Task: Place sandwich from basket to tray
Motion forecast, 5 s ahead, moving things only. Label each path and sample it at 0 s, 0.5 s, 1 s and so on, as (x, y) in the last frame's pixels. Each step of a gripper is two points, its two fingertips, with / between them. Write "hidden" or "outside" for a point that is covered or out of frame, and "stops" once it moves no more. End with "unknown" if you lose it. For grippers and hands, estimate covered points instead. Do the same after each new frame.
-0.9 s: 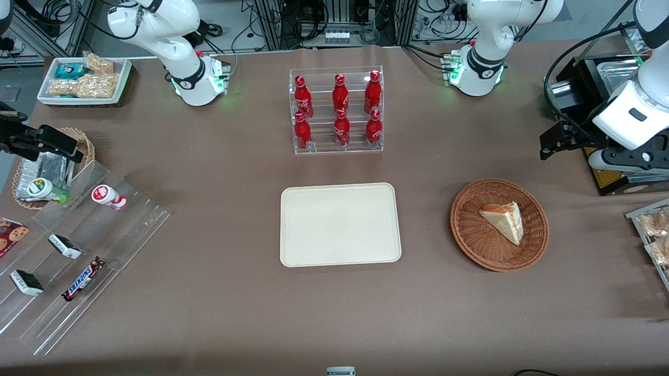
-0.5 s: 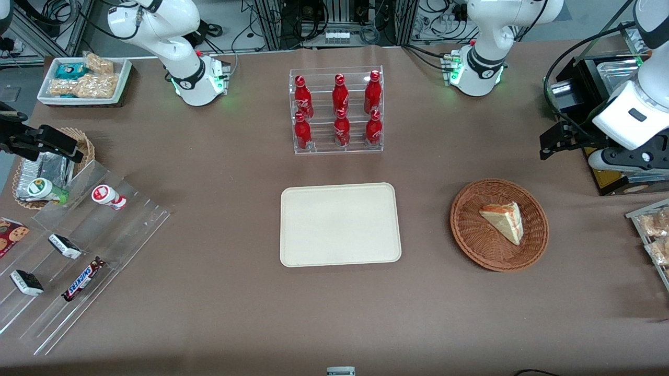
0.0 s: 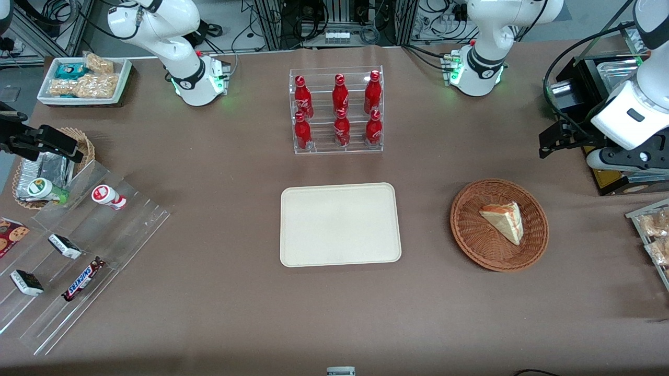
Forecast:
triangular sandwich: (504, 221) (504, 221) (504, 221) (504, 222) (503, 223) (503, 224) (484, 227) (407, 228) (352, 226) (344, 222) (340, 220)
gripper: (542, 155)/(586, 159) (532, 166)/(573, 168) (519, 195)/(554, 195) (511, 222)/(537, 207) (506, 229)/(518, 205) (505, 222)/(510, 210) (491, 225)/(495, 218) (403, 221)/(407, 218) (346, 213)/(351, 212) (339, 209)/(346, 208) (327, 215)/(353, 206)

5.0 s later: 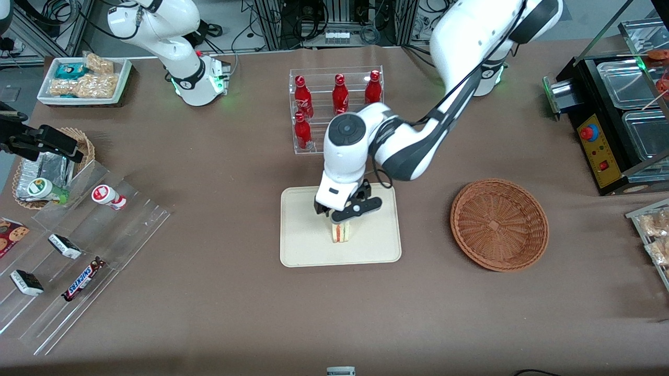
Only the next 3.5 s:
gripper: (328, 214)/(355, 205) (387, 211)/(421, 203) (445, 207)/(481, 204) (503, 181)/(541, 181) (531, 161)/(572, 164) (541, 157)/(585, 161) (537, 149)/(580, 153) (535, 145)/(578, 149)

